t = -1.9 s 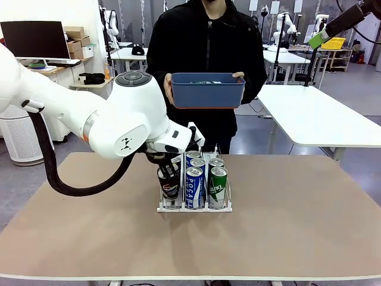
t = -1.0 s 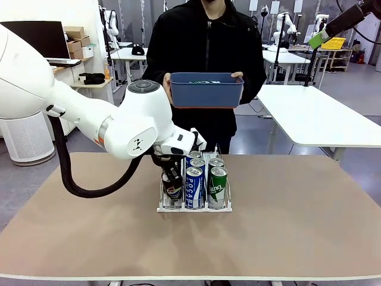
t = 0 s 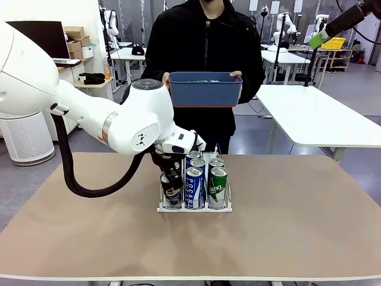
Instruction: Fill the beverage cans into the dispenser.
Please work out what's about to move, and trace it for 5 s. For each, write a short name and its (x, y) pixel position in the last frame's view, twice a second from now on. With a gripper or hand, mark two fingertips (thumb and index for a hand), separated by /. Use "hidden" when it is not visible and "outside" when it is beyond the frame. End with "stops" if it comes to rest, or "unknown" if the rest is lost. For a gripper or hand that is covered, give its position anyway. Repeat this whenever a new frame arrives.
hand on the right: (230, 74)/(239, 94) (231, 75)/(240, 95) (231, 75)/(240, 95) (231, 75)/(240, 95) (231, 74)/(240, 94) (232, 75)/(241, 95) (232, 76)/(241, 96) (233, 76)/(241, 96) (233, 75)/(242, 98) (220, 77)/(226, 92) (208, 81)/(211, 87)
robot's left gripper: (177, 191)/(168, 176) (177, 183)/(166, 165) (180, 171)/(168, 151) (180, 172)/(168, 152) (180, 172)/(168, 152) (170, 150)/(159, 132) (133, 94)/(124, 81) (124, 65)/(113, 53) (124, 66)/(113, 54) (129, 60)/(117, 51) (135, 41)/(120, 35)

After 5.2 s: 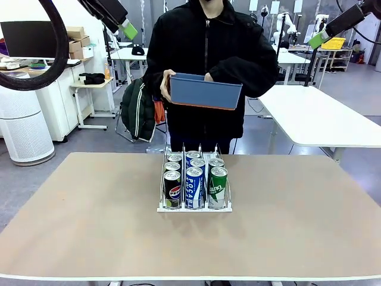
green soda can: hidden (205, 87) (219, 54) (243, 33) (261, 52) (263, 55) (263, 70) (265, 78) (268, 78) (271, 79) (272, 79)
blue plastic bin: (205, 91) (209, 91) (203, 91) (195, 89) (182, 87) (178, 87) (184, 86) (187, 88) stops
hand on the left: (175, 73)/(171, 99) (178, 74)/(174, 99) (173, 73)/(169, 99) (166, 71)/(160, 95) (155, 70)/(147, 91) (150, 69)/(142, 90) (158, 68)/(148, 89) (161, 69)/(151, 89) stops
hand on the right: (205, 81)/(208, 88) (207, 80)/(209, 88) (219, 53)/(218, 60) (239, 38)/(238, 40) (253, 53)/(257, 63) (253, 55)/(261, 66) (252, 68)/(261, 81) (254, 75)/(262, 89) (257, 76)/(265, 89) (260, 76)/(268, 91) (261, 76)/(269, 91)
robot's right gripper: (319, 43)/(309, 46) (319, 43)/(309, 46) (319, 43)/(309, 46) (319, 43)/(309, 46) (319, 43)/(309, 46) (319, 43)/(309, 46) (319, 43)/(309, 46) (319, 43)/(309, 46) (316, 47)/(305, 49) (309, 47)/(296, 49) (300, 55)/(287, 58)

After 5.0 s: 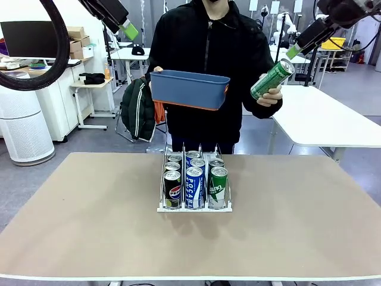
hand on the right: (261, 76)/(269, 91) (262, 75)/(270, 89) (262, 75)/(271, 89) (261, 75)/(269, 89) (261, 75)/(270, 89) (261, 76)/(270, 90) (262, 76)/(270, 90) (262, 76)/(271, 90) (261, 72)/(278, 95) (260, 67)/(288, 102) (260, 70)/(284, 102)
robot's right gripper: (300, 55)/(287, 58) (294, 65)/(281, 67) (286, 72)/(274, 74) (281, 76)/(269, 78) stops

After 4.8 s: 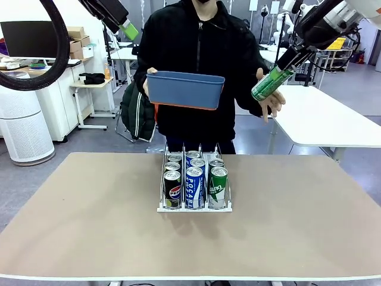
green soda can: (273, 81) (273, 81) (275, 84) (282, 99) (289, 114) (271, 154) (262, 162) (260, 165) (252, 173) (241, 182) (235, 184)
blue plastic bin: (185, 90) (189, 88) (193, 86) (198, 86) (203, 86) stops
hand on the left: (157, 71)/(149, 94) (160, 70)/(152, 93) (164, 68)/(157, 93) (168, 70)/(163, 95) (171, 71)/(168, 97) stops
hand on the right: (260, 69)/(285, 103) (260, 71)/(283, 101) (259, 73)/(278, 100) (247, 73)/(257, 100) (236, 73)/(236, 99) stops
robot's right gripper: (279, 78)/(271, 79) (279, 78)/(271, 79) (279, 78)/(271, 79) (284, 81)/(275, 81) (296, 107)/(287, 109) (278, 145)/(270, 150) (264, 155)/(258, 163) (266, 157)/(260, 164) (258, 164)/(248, 170) (247, 178)/(235, 186) (240, 179)/(228, 186)

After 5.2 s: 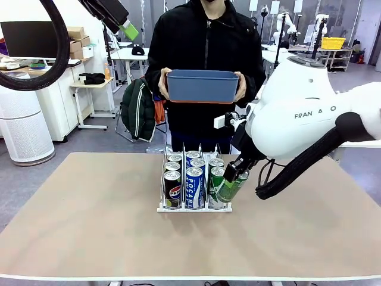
green soda can: (232, 185) (229, 183) (227, 179) (222, 182) (220, 187) stops
green soda can: (218, 188) (214, 184) (213, 179) stops
green soda can: (215, 178) (215, 174) (215, 170) stops
robot's right gripper: (238, 178)/(226, 186) (233, 177)/(223, 185) (231, 173)/(220, 180) (226, 176)/(215, 183) (224, 181)/(214, 188) (224, 181)/(212, 190) (227, 174)/(211, 185) (230, 161)/(213, 173) (233, 150)/(215, 162) stops

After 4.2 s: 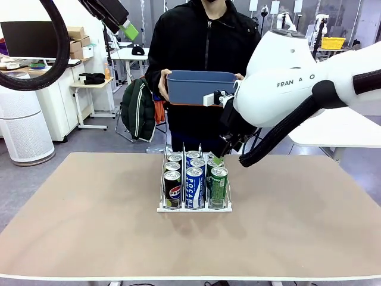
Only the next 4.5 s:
robot's right gripper: (233, 152)/(215, 163) (232, 153)/(214, 164) (232, 152)/(214, 164) (243, 112)/(225, 119) (261, 61)/(245, 62) (271, 25)/(254, 24) (274, 21)/(256, 21) (274, 20)/(256, 19) (279, 11)/(260, 10) (279, 11)/(261, 10)

